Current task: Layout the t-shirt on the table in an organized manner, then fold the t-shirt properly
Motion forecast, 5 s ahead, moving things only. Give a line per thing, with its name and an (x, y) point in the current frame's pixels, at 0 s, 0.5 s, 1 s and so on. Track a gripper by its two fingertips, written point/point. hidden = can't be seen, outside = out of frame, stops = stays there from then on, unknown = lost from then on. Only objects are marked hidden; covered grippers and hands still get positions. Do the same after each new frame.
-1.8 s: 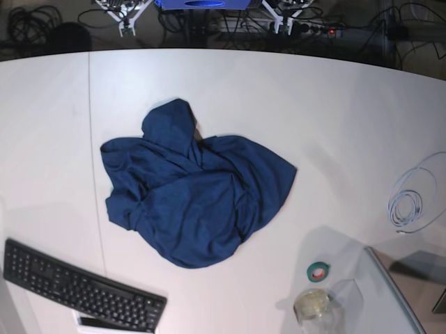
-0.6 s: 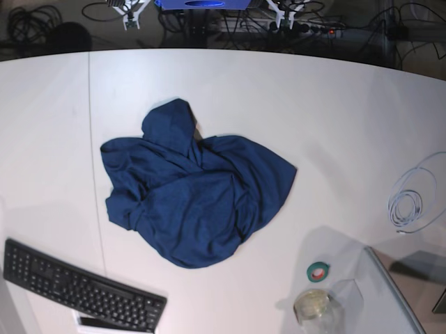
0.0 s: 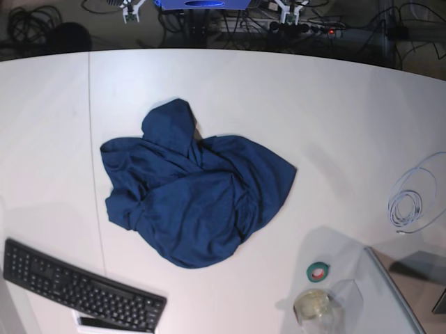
robot's left gripper: outside outside outside (316, 40)/(316, 40) (319, 136)/(319, 136) (353, 114)/(339, 118) (345, 118)/(330, 121) (345, 117)/(330, 119) (345, 114)/(330, 117) stops
robot's right gripper: outside outside outside (87, 38)/(86, 38) (92, 184)/(85, 183) (139, 206)/(106, 206) (184, 208)/(152, 218) (188, 189)/(157, 200) (218, 176)/(187, 191) (193, 186)/(179, 192) (170, 232)/(169, 233)

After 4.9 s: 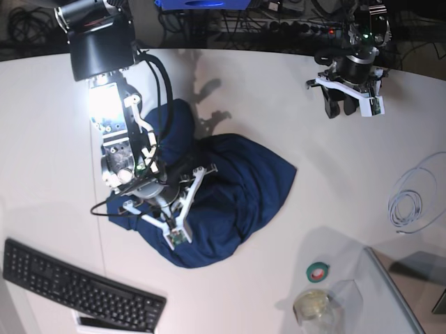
dark blue t-shirt: (197, 188) (181, 186) (166, 184) (151, 182) (147, 182) (144, 182) (133, 181) (121, 177) (109, 177) (84, 172) (82, 162)
robot's left gripper: (344, 111)/(329, 114) (343, 115)/(328, 117) (315, 122)/(299, 122) (351, 120)/(336, 123) (371, 106)/(356, 109) (374, 103)/(360, 107) (370, 112)/(356, 116) (247, 129)/(230, 122) (144, 137)/(133, 125) (158, 131)/(145, 119) (241, 138)/(225, 131)
robot's right gripper: (186, 209)/(185, 210) (70, 259)/(68, 259) (1, 237)/outside (119, 202)/(95, 214) (234, 163)/(210, 184) (227, 169)/(225, 170) (158, 231)/(156, 232) (56, 235)/(54, 235) (49, 241)/(47, 241) outside outside

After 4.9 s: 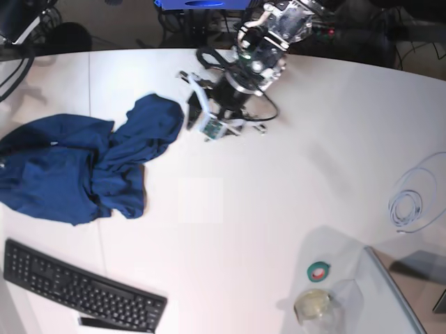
dark blue t-shirt: (82, 162) (82, 162) (82, 162) (83, 156) (91, 125) (85, 124) (84, 124) (87, 124) (89, 124) (117, 137) (145, 151)
robot's left gripper: (210, 138)/(195, 128) (295, 143)/(279, 138) (295, 135)/(279, 130) (298, 141)/(282, 137) (290, 157)/(273, 153) (154, 178)/(135, 165) (128, 163)/(99, 140) (144, 156)/(144, 156) (204, 173)/(204, 173) (195, 177)/(195, 177) (325, 164)/(325, 164)
robot's right gripper: outside (58, 189)/(35, 192) (87, 236)/(65, 238) (118, 202)/(96, 207) (133, 157)/(110, 168) (42, 186)/(17, 186) (37, 172)/(12, 171) (43, 170)/(18, 170) (66, 158)/(42, 158) (86, 170)/(63, 170) (107, 180)/(86, 180)

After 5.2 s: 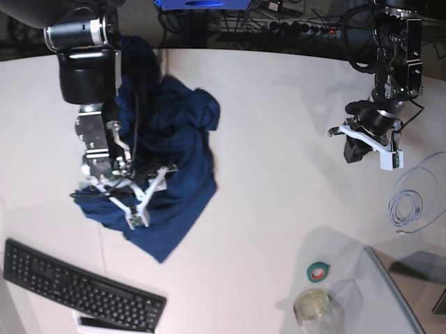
dark blue t-shirt: (156, 157) (163, 156) (170, 156) (174, 155) (174, 154) (174, 153) (174, 152) (174, 152) (174, 152) (171, 151) (165, 151)
robot's left gripper: (348, 158)/(348, 158) (350, 154)/(350, 154) (408, 152)/(408, 152) (404, 135)/(404, 135) stops
robot's right gripper: (156, 186)/(134, 190) (159, 209)/(134, 217) (190, 121)/(160, 137) (159, 132)/(148, 136) (152, 134)/(148, 135) (173, 137)/(149, 145) (160, 146)/(158, 147) (125, 175)/(122, 176) (156, 139)/(135, 146) (141, 144)/(140, 145) (68, 201)/(68, 201)

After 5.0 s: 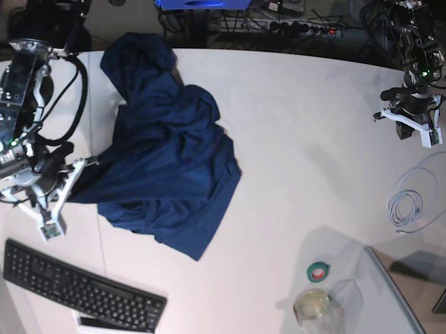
dark blue t-shirt: (165, 151) (151, 155) (148, 155) (148, 155) (148, 155) (125, 162) (102, 166) (87, 166) (87, 166) (87, 166) (105, 159)
robot's left gripper: (401, 135)/(401, 135) (401, 134)/(401, 134) (399, 134)/(399, 134) (398, 133)/(398, 133) (398, 133)/(398, 133) (398, 133)/(398, 133) (396, 134)/(396, 134) (362, 136)/(362, 136) (365, 135)/(365, 135) stops
robot's right gripper: (68, 201)/(68, 201) (52, 229)/(43, 229) (127, 171)/(100, 177) (127, 163)/(102, 167) (113, 167)/(111, 168) (53, 195)/(50, 195) outside outside (37, 187)/(14, 182) (130, 173)/(106, 180) (152, 171)/(149, 172)

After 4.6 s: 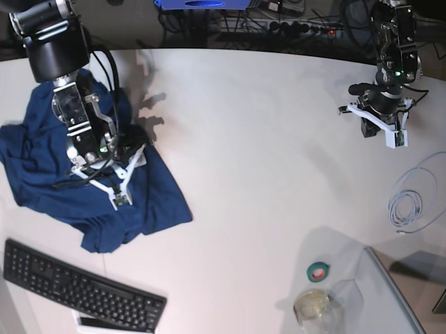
dark blue t-shirt: (87, 166) (110, 158) (124, 154) (125, 156) (125, 156) (127, 156) (182, 141) (215, 132) stops
robot's left gripper: (366, 134)/(366, 134) (367, 136)/(367, 136) (367, 135)/(367, 136) (364, 135)/(364, 135) (364, 132)/(364, 132) (365, 128)/(364, 128) (365, 136)/(364, 136) (360, 137)/(359, 137) (269, 164)/(257, 161) (274, 149)/(262, 147) (277, 148)/(266, 145)
robot's right gripper: (132, 169)/(109, 176) (164, 178)/(160, 180) (148, 228)/(133, 231) (198, 174)/(172, 191) (183, 175)/(161, 190) (180, 176)/(178, 177) (272, 127)/(271, 129) (225, 148)/(202, 168) (113, 129)/(90, 133) (132, 108)/(109, 112) (128, 105)/(126, 105)

